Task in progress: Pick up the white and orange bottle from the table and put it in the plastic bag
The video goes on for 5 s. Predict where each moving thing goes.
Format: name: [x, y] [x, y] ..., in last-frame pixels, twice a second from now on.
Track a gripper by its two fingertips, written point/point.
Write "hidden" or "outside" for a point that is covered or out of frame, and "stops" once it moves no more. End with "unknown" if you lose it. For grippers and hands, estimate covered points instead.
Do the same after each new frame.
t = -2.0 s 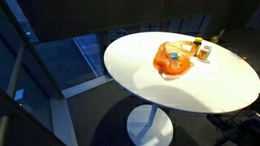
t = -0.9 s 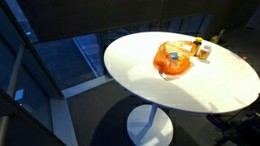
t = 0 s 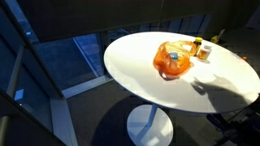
white and orange bottle: [204, 53] [204, 53] [204, 53] [204, 53] [204, 53] [204, 53] [204, 53] [204, 53] [204, 53] [204, 53] [202, 45]
gripper: outside [220, 3]/[206, 7] [218, 13]/[205, 16] [217, 13]/[205, 17] [219, 19]/[206, 22] [219, 30]/[206, 34] [220, 38]/[208, 41] [217, 41]/[205, 43] [215, 44]/[204, 46] [212, 47]/[206, 48] [210, 39]/[204, 40]

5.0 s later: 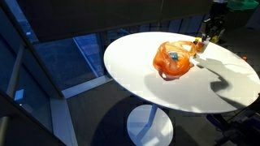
white and orange bottle: [202, 45] [196, 36] [187, 37] [178, 44] [173, 49] [166, 51] [162, 50] [162, 48] [165, 47] [168, 46] [170, 44]
orange plastic bag: [173, 58] [173, 58] [173, 59] [173, 58] [173, 58] [173, 58] [172, 57] [173, 55] [176, 55] [178, 54] [179, 55]
blue and white carton: [173, 59] [173, 59] [173, 59] [173, 59] [173, 59] [173, 58] [171, 57] [172, 57] [175, 57] [177, 57] [178, 57]
gripper: [210, 39]/[204, 40] [204, 30]/[199, 30] [195, 30]/[190, 31] [186, 36]/[181, 37] [180, 42]/[175, 43] [172, 45]/[166, 46] [167, 43]/[162, 45] [166, 41]/[161, 43] [170, 40]/[164, 41] [172, 39]/[167, 40] [174, 37]/[169, 39]

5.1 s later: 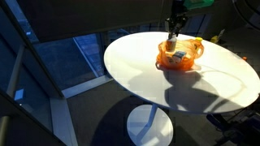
white and orange bottle: [171, 43] [178, 43] [185, 46] [192, 49] [197, 52] [196, 53] [189, 53] [185, 52] stops
gripper: [176, 36]/[170, 38] [183, 35]/[177, 37] [189, 41]/[184, 42] [197, 42]/[191, 44] [202, 44]/[196, 46] [201, 46]/[196, 48] [194, 45]/[189, 47] [191, 45]/[185, 46] [195, 43]/[184, 46] [202, 35]/[190, 38] [208, 22]/[197, 25]

